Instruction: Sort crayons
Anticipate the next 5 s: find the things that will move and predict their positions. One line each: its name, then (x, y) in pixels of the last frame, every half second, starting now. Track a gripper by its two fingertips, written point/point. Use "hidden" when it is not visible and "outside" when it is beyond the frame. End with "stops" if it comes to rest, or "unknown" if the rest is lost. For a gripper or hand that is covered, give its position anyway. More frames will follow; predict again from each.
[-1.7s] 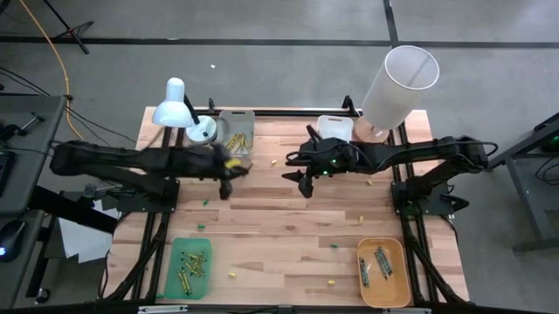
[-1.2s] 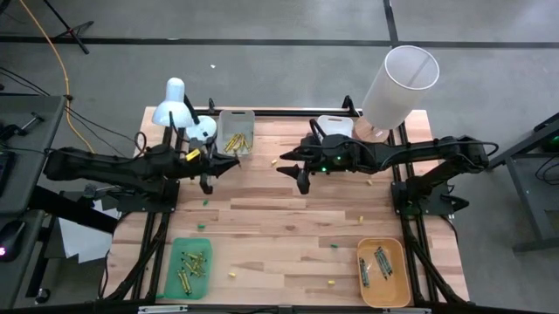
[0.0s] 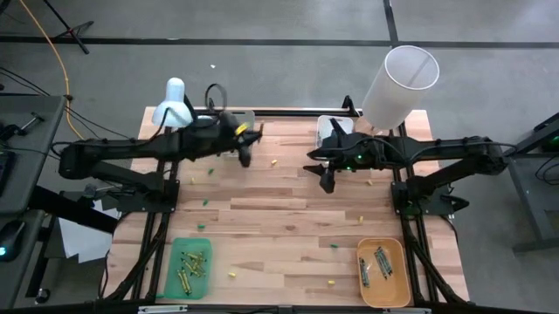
yellow crayon: (261, 133) (253, 138) (244, 143) (237, 147) (236, 147) (235, 146) (235, 146) hidden (237, 144) stops
robot's left gripper: (261, 136)/(261, 136) (241, 127)/(241, 127) (237, 138)/(237, 138) (235, 141)/(235, 141) (234, 142)/(236, 142) (234, 133)/(241, 135) (258, 131)/(263, 136) (271, 172)/(272, 179) (260, 159)/(260, 167) (238, 155)/(237, 165) (225, 151)/(223, 160)
robot's right gripper: (304, 167)/(307, 156) (306, 160)/(310, 149) (303, 156)/(310, 147) (300, 161)/(306, 152) (300, 161)/(306, 152) (300, 161)/(306, 152) (300, 165)/(305, 154) (327, 164)/(332, 153) (311, 154)/(315, 144) (308, 150)/(312, 140) (309, 144)/(314, 137)

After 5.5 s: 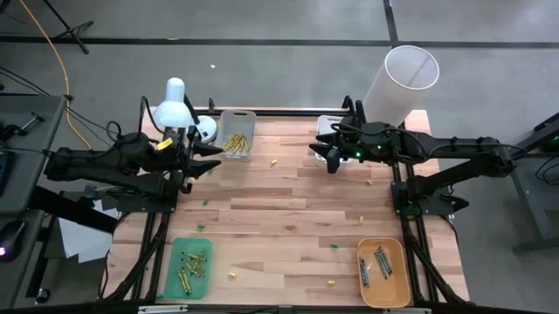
robot's left gripper: (223, 151)/(222, 161) (218, 149)/(217, 159) (216, 149)/(215, 159) (216, 149)/(215, 159) (215, 145)/(215, 154) (215, 141)/(216, 150) stops
robot's right gripper: (310, 145)/(316, 138) (310, 145)/(316, 138) (310, 144)/(316, 137) (311, 144)/(317, 137) (314, 152)/(320, 144) (329, 165)/(333, 155) (348, 172)/(352, 163) (339, 162)/(342, 156) (347, 162)/(349, 155) (351, 168)/(351, 161) (347, 172)/(349, 165)

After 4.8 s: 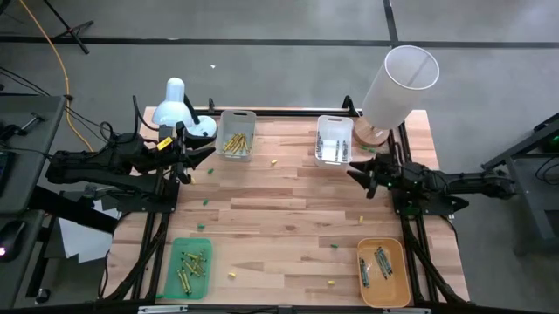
robot's left gripper: (215, 140)/(216, 148) (215, 139)/(216, 148) (216, 142)/(216, 151) (209, 148)/(208, 157) (201, 155)/(199, 162) (205, 155)/(204, 159) (219, 175)/(219, 176) (220, 186)/(220, 186) stops

